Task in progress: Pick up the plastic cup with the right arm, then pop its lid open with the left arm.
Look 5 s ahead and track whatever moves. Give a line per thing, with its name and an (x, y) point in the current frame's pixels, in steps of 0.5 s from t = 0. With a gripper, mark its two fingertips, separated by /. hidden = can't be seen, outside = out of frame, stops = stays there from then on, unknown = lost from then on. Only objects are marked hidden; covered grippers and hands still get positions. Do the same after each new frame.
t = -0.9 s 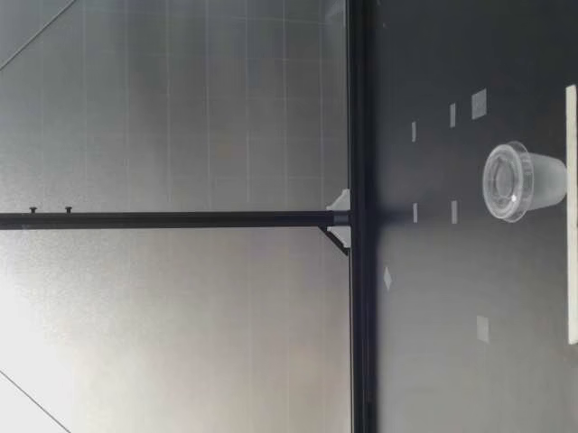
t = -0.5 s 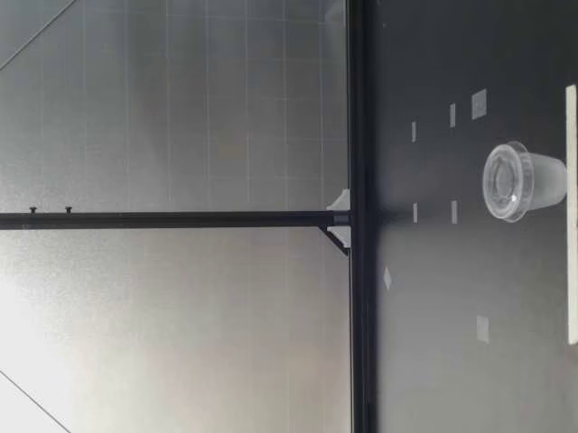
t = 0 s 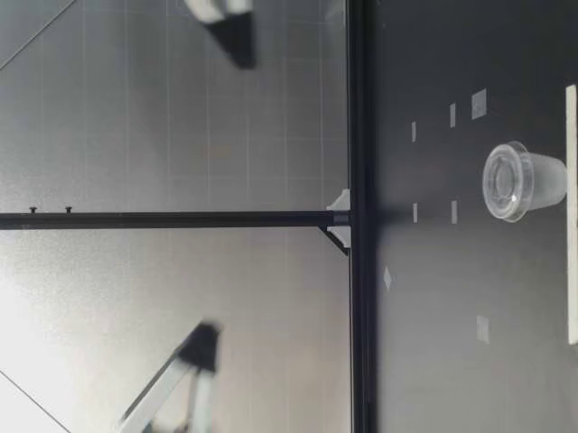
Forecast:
translucent plastic cup: (529, 181) (529, 181) (529, 181) (526, 183) (517, 187) (528, 176) (532, 178) (354, 139) (337, 154) (320, 170) (303, 185)
clear plastic lid: (507, 181) (507, 181) (507, 181) (505, 185) (502, 193) (526, 198) (528, 200) (340, 156) (310, 165) (279, 173) (248, 182)
left gripper: (210, 323)/(215, 327) (355, 249)/(352, 252) (459, 201)/(450, 202) (490, 198)/(480, 198) (505, 204)/(495, 203) (514, 207)/(504, 206) (515, 207)/(505, 207) (274, 291)/(279, 294) (224, 273)/(265, 274) (175, 255)/(251, 254) (126, 236)/(237, 234)
right gripper: (246, 68)/(250, 65) (407, 95)/(395, 96) (527, 126)/(503, 129) (563, 158)/(533, 155) (567, 183)/(523, 168) (574, 180)/(525, 166) (572, 171)/(530, 164) (390, 132)/(375, 130) (378, 154)/(359, 150) (366, 176)/(343, 171) (354, 198)/(328, 191)

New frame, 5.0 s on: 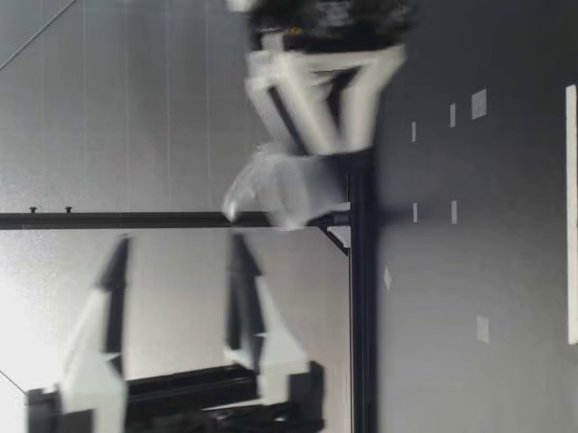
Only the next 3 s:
translucent plastic cup: (303, 185) (278, 171) (238, 158) (234, 157) (237, 157) (237, 157) (246, 158)
left gripper: (126, 236)/(237, 234) (214, 251)/(276, 252) (260, 256)/(277, 259) (271, 258)/(279, 261) (282, 257)/(290, 262) stops
right gripper: (354, 198)/(328, 191) (316, 183)/(311, 178) (268, 173)/(276, 173) (263, 171)/(272, 173) (266, 171)/(275, 173) (266, 171)/(276, 173) (275, 172)/(284, 173)

